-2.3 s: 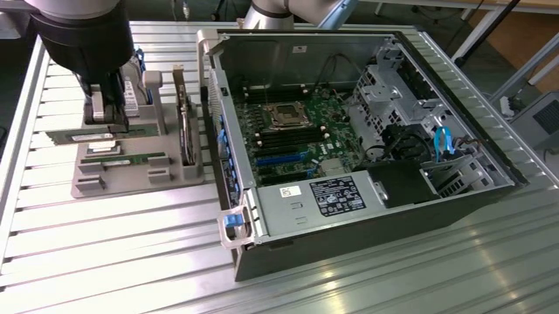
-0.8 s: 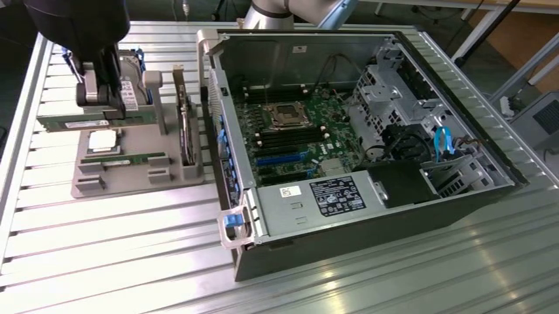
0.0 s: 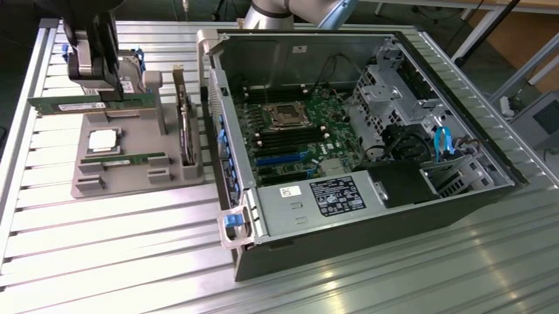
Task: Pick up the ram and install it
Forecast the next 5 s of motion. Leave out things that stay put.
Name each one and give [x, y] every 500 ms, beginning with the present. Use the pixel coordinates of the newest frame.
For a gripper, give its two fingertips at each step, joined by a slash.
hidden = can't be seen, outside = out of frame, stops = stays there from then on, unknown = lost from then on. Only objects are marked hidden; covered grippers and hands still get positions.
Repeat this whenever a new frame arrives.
green RAM stick: [93, 105] [91, 99] [96, 96] [110, 95] [123, 95] [137, 94] [152, 93] [170, 92] [191, 91] [208, 90] [226, 89]
black robot gripper: [112, 101]/[113, 98] [111, 96]/[112, 93] [116, 93]/[117, 90] [129, 92]/[130, 89] [142, 91]/[143, 88] [156, 91]/[157, 87] [171, 90]/[171, 86] [188, 89]/[189, 85] [208, 87]/[209, 84] [226, 86]/[227, 83] [245, 85]/[245, 82]

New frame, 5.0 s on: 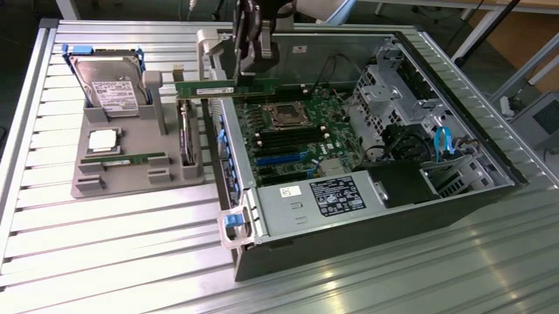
green RAM stick: [226, 89] [237, 88] [248, 88] [260, 87] [278, 86] [294, 86] [307, 86] [307, 91] [307, 96] stops
black robot gripper: [245, 85]/[245, 82] [255, 85]/[255, 81] [265, 84]/[265, 81] [277, 84]/[277, 80] [294, 83]/[294, 80] [310, 82]/[310, 79] [323, 83]/[323, 80] [322, 88]/[322, 85] [322, 93]/[322, 90] stops

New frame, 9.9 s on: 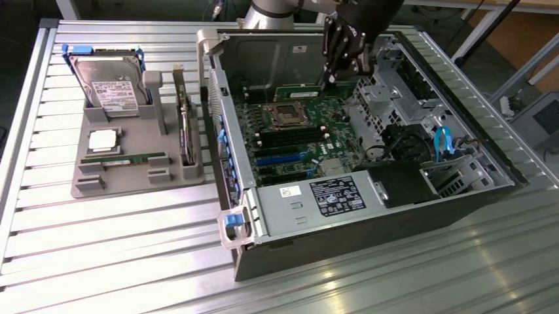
green RAM stick: [314, 92] [311, 100] [308, 107] [304, 115] [301, 123] [299, 126] [298, 130] [297, 131] stops
black robot gripper: [328, 90]/[328, 86] [325, 97]/[324, 94] [321, 105]/[320, 102] [317, 113]/[317, 110] [313, 121]/[313, 119] [312, 125]/[312, 122] [310, 128]/[310, 125] [309, 129]/[309, 126] stops

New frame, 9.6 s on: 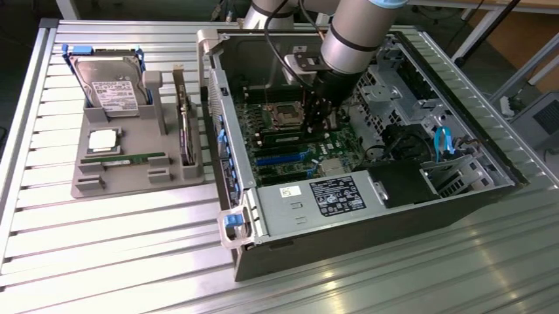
black robot gripper: [307, 138]/[305, 130] [307, 135]/[306, 126] [316, 118]/[313, 109] [319, 110]/[316, 101] [321, 107]/[317, 98] [321, 107]/[317, 98] [320, 106]/[318, 100] [321, 106]/[319, 102] [325, 108]/[323, 105] [329, 110]/[327, 107] [332, 112]/[331, 110]

